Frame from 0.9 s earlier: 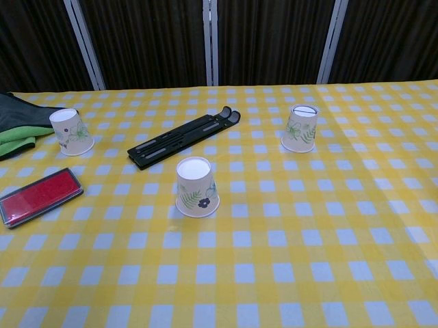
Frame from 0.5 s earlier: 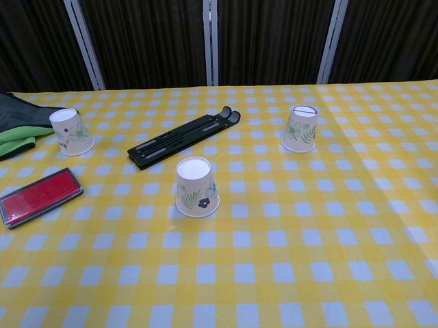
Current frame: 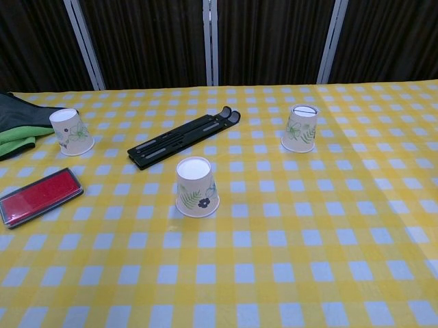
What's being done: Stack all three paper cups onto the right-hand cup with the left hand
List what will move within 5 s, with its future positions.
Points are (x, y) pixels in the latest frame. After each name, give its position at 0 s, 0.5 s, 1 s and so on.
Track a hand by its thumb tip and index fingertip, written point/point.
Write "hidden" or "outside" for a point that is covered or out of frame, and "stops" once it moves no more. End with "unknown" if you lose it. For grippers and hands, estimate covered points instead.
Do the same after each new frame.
white floral paper cup: (72, 132) (72, 132) (72, 132) (73, 131) (82, 119) (125, 101) (169, 117) (184, 139) (190, 159) (196, 180) (196, 182)
five-fingered robot hand: outside outside (22, 118)/(41, 75) (52, 126)/(69, 100) (71, 118)/(88, 98) (111, 99)/(131, 77) (152, 113)/(179, 91) (167, 135)/(197, 114) (168, 153)/(205, 123) (170, 175)/(212, 134) (177, 187)/(209, 157)

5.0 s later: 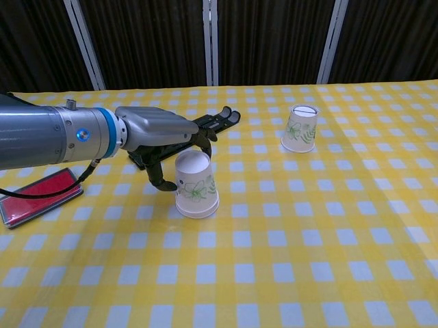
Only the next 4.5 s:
white floral paper cup: (196, 182) (208, 169) (243, 115) (279, 93) (310, 90) (310, 92) (302, 117) stops
white floral paper cup: (196, 189) (209, 175) (244, 121) (279, 98) (309, 96) (309, 97) (300, 123) stops
five-fingered robot hand: (177, 187)/(209, 157) (192, 172)/(220, 144) (229, 120)/(251, 88) (268, 98)/(285, 66) (300, 95)/(315, 64) (300, 96)/(317, 64) (296, 103)/(322, 53) (284, 99)/(309, 46) (165, 114)/(188, 47) (93, 123)/(115, 48)

